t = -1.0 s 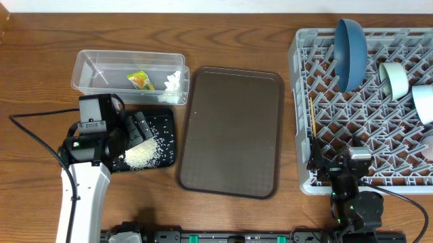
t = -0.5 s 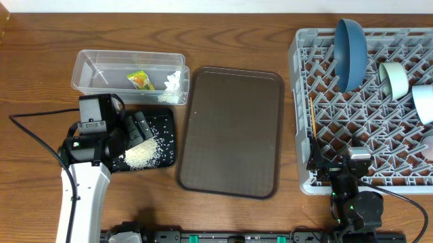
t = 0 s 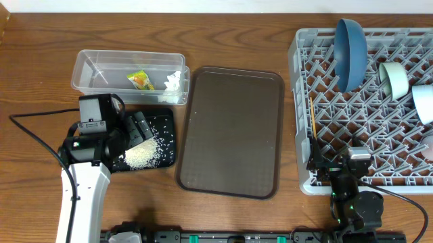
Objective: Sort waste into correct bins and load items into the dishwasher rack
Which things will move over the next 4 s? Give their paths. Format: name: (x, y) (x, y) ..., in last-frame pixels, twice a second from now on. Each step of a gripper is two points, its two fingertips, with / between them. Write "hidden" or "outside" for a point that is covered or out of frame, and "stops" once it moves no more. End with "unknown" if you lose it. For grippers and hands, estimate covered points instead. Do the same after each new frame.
robot's left gripper: (115, 140)/(146, 125) (115, 140)/(146, 125) (97, 143)/(131, 127) (97, 157)/(131, 144) (104, 133)/(140, 127) (114, 140)/(149, 136) stops

